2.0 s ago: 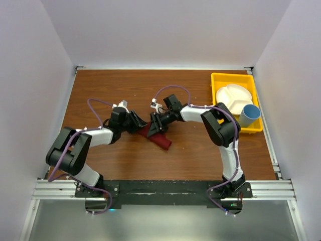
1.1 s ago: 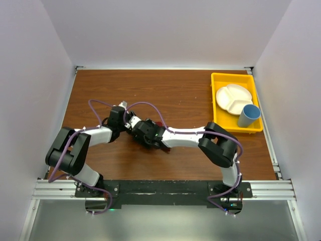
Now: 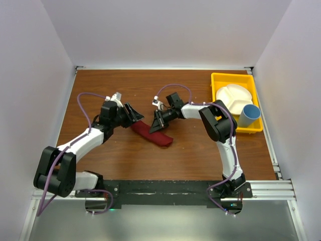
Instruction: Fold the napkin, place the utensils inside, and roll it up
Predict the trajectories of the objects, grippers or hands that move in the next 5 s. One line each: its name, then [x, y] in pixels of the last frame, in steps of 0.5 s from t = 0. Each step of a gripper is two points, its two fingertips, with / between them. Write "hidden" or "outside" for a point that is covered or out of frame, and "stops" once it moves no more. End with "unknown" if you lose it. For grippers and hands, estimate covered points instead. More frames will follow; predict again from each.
robot's left gripper: [138, 120]/[143, 117] [141, 128]/[146, 124] [141, 131]/[146, 128] [143, 124]/[147, 122] [145, 128]/[147, 126] [146, 128]/[148, 126] [146, 128]/[148, 126] [146, 128]/[148, 126] [143, 122]/[146, 120] [146, 118]/[149, 116] [147, 121]/[150, 119]
robot's right gripper: [150, 133]/[150, 133] [150, 133]/[150, 133] [150, 133]/[150, 133] [150, 133]/[150, 133] [150, 133]/[152, 133] [153, 132]/[161, 128] [153, 134]/[161, 125] [154, 139]/[161, 131] [156, 135]/[158, 134] [156, 133]/[157, 133] [155, 132]/[159, 132]

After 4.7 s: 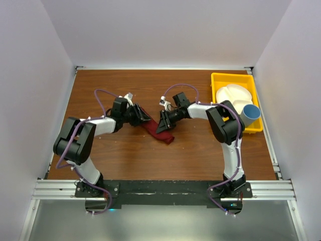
robot's left gripper: [147, 121]/[150, 119] [147, 120]/[150, 118] [147, 120]/[150, 118] [147, 113]/[150, 111] [146, 114]/[148, 112] [142, 107]/[145, 105] [148, 118]/[154, 116] [152, 121]/[156, 119] [153, 122]/[157, 120] [154, 121]/[157, 119] [155, 116]/[158, 114]
robot's right gripper: [156, 133]/[158, 133] [156, 131]/[163, 129] [152, 136]/[162, 129] [158, 135]/[165, 131] [160, 133]/[164, 131] [161, 133]/[165, 132] [159, 134]/[162, 134] [161, 133]/[163, 133] [163, 130]/[169, 129] [162, 132]/[171, 129] [168, 130]/[171, 129]

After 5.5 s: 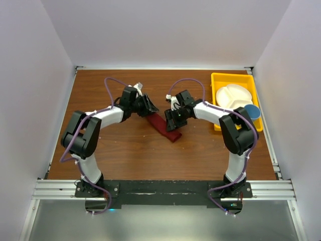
dark red rolled napkin: [162, 126] [162, 126] [162, 126] [162, 126] [160, 127] [156, 131] stops
robot's left gripper: [154, 112]/[158, 110] [151, 114]/[154, 112] [140, 107]/[143, 104] [133, 108]/[136, 104] [133, 110]/[137, 106] [150, 119]/[153, 116] [148, 126]/[151, 123] [144, 123]/[150, 118] [139, 127]/[147, 121] [135, 128]/[144, 120] [134, 129]/[143, 121]
robot's right gripper: [167, 130]/[174, 128] [157, 127]/[167, 119] [157, 131]/[166, 121] [161, 133]/[168, 125] [161, 132]/[163, 129] [157, 136]/[160, 134] [157, 137]/[160, 134] [156, 138]/[161, 134] [156, 138]/[161, 134] [156, 138]/[161, 134] [156, 139]/[165, 132]

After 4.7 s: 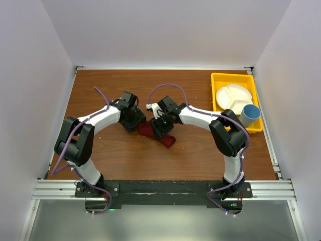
dark red rolled napkin: [155, 133] [156, 132] [156, 132] [157, 133] [156, 132] [156, 132] [157, 131] [158, 130] [158, 127] stops
robot's left gripper: [136, 129]/[145, 121] [135, 122]/[144, 116] [148, 118]/[149, 117] [144, 124]/[145, 123] [141, 117]/[144, 116] [137, 119]/[139, 117] [140, 117]/[142, 115] [146, 120]/[148, 118] [155, 115]/[156, 113] [157, 115]/[158, 114] [154, 127]/[156, 126]
robot's right gripper: [156, 138]/[161, 134] [157, 137]/[166, 129] [152, 127]/[157, 125] [155, 136]/[157, 135] [154, 134]/[163, 126] [157, 143]/[164, 129] [162, 143]/[168, 132] [163, 137]/[165, 135] [162, 135]/[164, 134] stops

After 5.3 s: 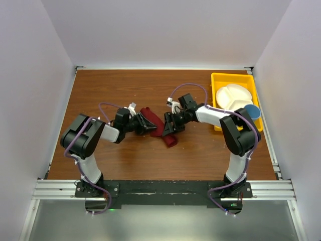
robot's left gripper: [155, 128]/[156, 126] [155, 127]/[156, 125] [154, 115]/[155, 114] [154, 116]/[155, 114] [153, 118]/[155, 117] [152, 119]/[154, 117] [151, 111]/[153, 110] [149, 113]/[150, 112] [143, 99]/[146, 97] [127, 107]/[131, 105] [126, 114]/[130, 112]
robot's right gripper: [163, 135]/[169, 134] [159, 126]/[164, 125] [157, 130]/[160, 129] [155, 134]/[158, 133] [155, 134]/[158, 133] [159, 136]/[162, 135] [160, 135]/[163, 134] [164, 138]/[167, 137] [156, 123]/[167, 119] [153, 130]/[164, 121] [154, 135]/[164, 124]

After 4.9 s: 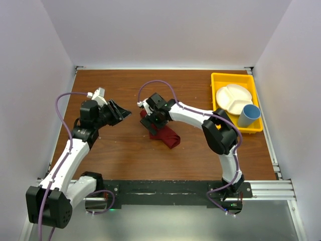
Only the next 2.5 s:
dark red rolled napkin: [160, 129] [159, 130] [149, 141] [135, 159] stops
robot's left gripper: [126, 115]/[130, 112] [125, 107]/[128, 105] [123, 103]/[127, 101] [123, 103]/[127, 101] [123, 104]/[127, 101] [117, 96]/[124, 93]
robot's right gripper: [152, 133]/[163, 122] [154, 134]/[162, 125] [146, 141]/[149, 135] [133, 164]/[135, 158] [131, 172]/[135, 156] [133, 156]/[143, 140]

